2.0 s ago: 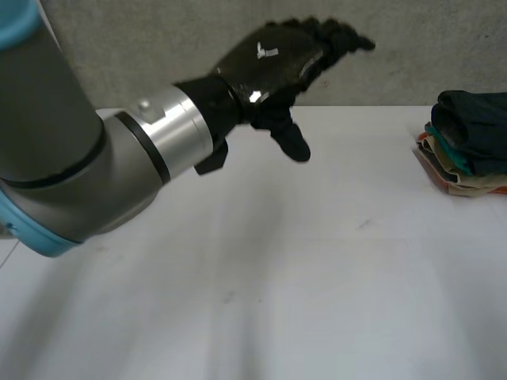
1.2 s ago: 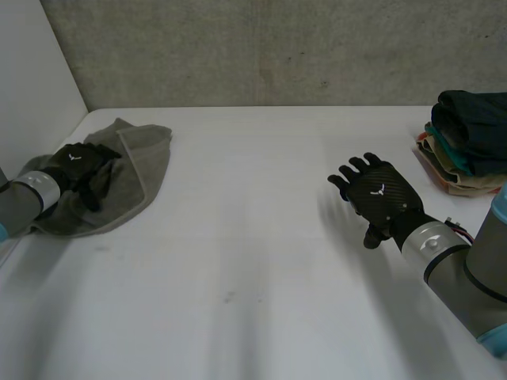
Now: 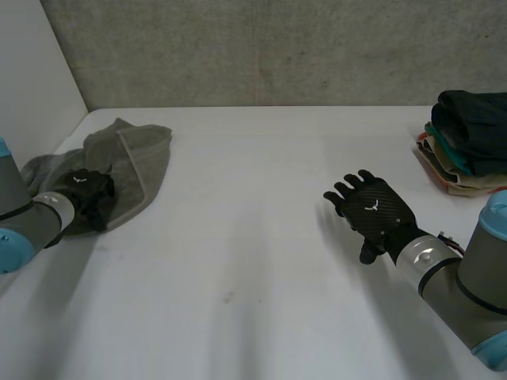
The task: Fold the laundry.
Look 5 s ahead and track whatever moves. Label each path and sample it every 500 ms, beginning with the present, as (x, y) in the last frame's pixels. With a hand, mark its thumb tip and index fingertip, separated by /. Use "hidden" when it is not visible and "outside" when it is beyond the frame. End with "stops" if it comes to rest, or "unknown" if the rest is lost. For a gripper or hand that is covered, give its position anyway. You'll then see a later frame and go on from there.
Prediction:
grey towel: (97, 182) (98, 174) (183, 196) (267, 219) (284, 223) (296, 204) (305, 203) (304, 200) (277, 180) (276, 186) (274, 190)
left robot hand: (102, 228)/(113, 192) (97, 209)/(105, 190) (175, 199)/(188, 161) (254, 190)/(270, 132) (203, 219)/(225, 170) (195, 194)/(209, 172) (185, 183)/(196, 166) (172, 161)/(180, 143) (163, 78)/(166, 58) (159, 75)/(160, 56) (159, 79)/(160, 60)
right robot hand: (365, 260)/(326, 195) (366, 263)/(326, 197) (384, 247)/(356, 179) (403, 230)/(386, 160) (361, 236)/(351, 199) (370, 193)/(358, 167) (377, 148)/(366, 99) (382, 144)/(370, 74) (402, 258)/(379, 199) (409, 251)/(391, 195) (405, 244)/(393, 206)

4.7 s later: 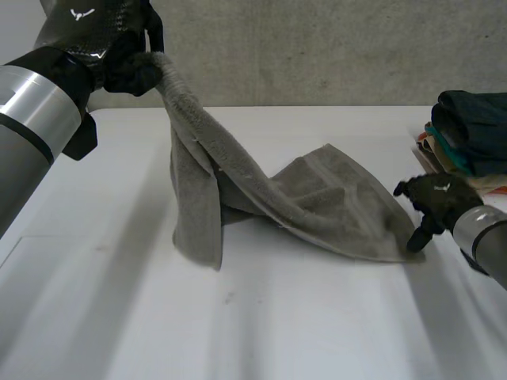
grey towel: (276, 188) (272, 191) (276, 184) (301, 195) (255, 25) (264, 112) (274, 199) (274, 213) (273, 211) stops
left robot hand: (157, 74)/(158, 55) (160, 82)/(162, 64) (105, 119)/(107, 103) (122, 135)/(128, 123) (83, 46)/(88, 32) (104, 111)/(110, 96) (125, 177)/(133, 161) (138, 166)/(150, 120) (146, 178)/(161, 120) (153, 168)/(166, 114) (157, 161)/(166, 99)
right robot hand: (412, 248)/(396, 193) (401, 241)/(391, 215) (476, 135)/(467, 119) (445, 133)/(433, 117) (433, 38)/(426, 22) (422, 114)/(411, 95) (411, 189)/(397, 168) (403, 170)/(389, 119) (395, 182)/(378, 120) (390, 183)/(379, 125) (410, 186)/(403, 132)

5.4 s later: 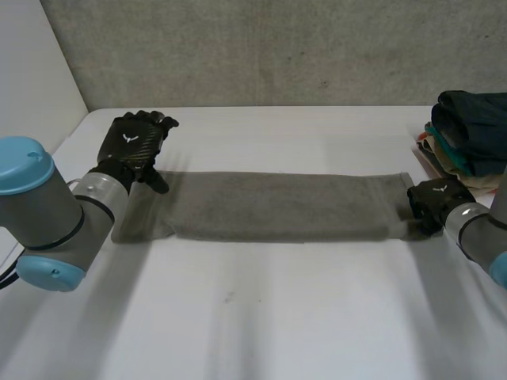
grey towel: (273, 207) (267, 204) (260, 204) (252, 217) (254, 220) (254, 230) (253, 233) (253, 233) (250, 228) (264, 182) (422, 39)
left robot hand: (165, 190)/(177, 123) (152, 182)/(163, 109) (144, 177)/(155, 99) (154, 183)/(166, 105) (159, 181)/(173, 102) (204, 189)/(220, 106) (227, 284)/(231, 217) (245, 206)/(275, 130) (262, 201)/(305, 124) (261, 183)/(303, 105) (255, 158)/(297, 70)
right robot hand: (420, 230)/(413, 212) (312, 212)/(299, 193) (240, 205)/(222, 184) (313, 241)/(296, 217) (249, 243)/(231, 217) (268, 231)/(247, 168) (291, 265)/(268, 206) (290, 278)/(253, 213) (277, 262)/(247, 213) (282, 198)/(258, 158) (444, 28)/(424, 0)

